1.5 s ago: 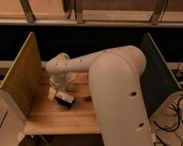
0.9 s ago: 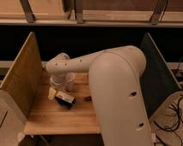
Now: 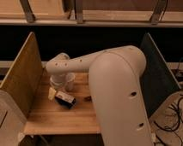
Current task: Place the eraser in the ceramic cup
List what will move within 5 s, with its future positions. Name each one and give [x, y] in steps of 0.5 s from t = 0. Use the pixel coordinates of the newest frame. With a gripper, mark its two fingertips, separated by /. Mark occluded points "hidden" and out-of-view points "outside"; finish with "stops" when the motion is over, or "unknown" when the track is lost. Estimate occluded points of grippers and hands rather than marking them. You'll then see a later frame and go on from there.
black eraser with white label: [65, 100] [65, 100] [66, 100] [66, 100] [63, 101] [60, 101] [58, 101] hidden hidden hidden [53, 61]
robot's right gripper: [51, 100]/[63, 86] [51, 101]/[63, 87] [52, 103]/[63, 90] [53, 105]/[65, 93] [56, 104]/[62, 98] [55, 102]/[57, 99] [47, 101]/[49, 98] [39, 94]/[41, 90] [34, 82]/[35, 78] [30, 70]/[31, 65] [43, 61]/[45, 56]

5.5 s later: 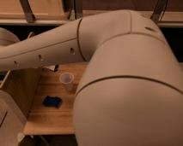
black eraser with white label: [50, 65] [60, 77] [57, 72] [49, 65] [51, 61] [54, 65] [54, 70] [54, 69] [54, 68] [54, 68] [60, 74]
robot's right gripper: [40, 63]/[42, 58] [48, 72]/[51, 68] [53, 68]/[55, 65] [47, 68]/[49, 65] [52, 63]/[54, 60] [53, 71]/[56, 68] [54, 74]/[56, 71] [53, 73]/[56, 70] [54, 72]/[56, 69] [51, 76]/[59, 65] [50, 79]/[61, 63]

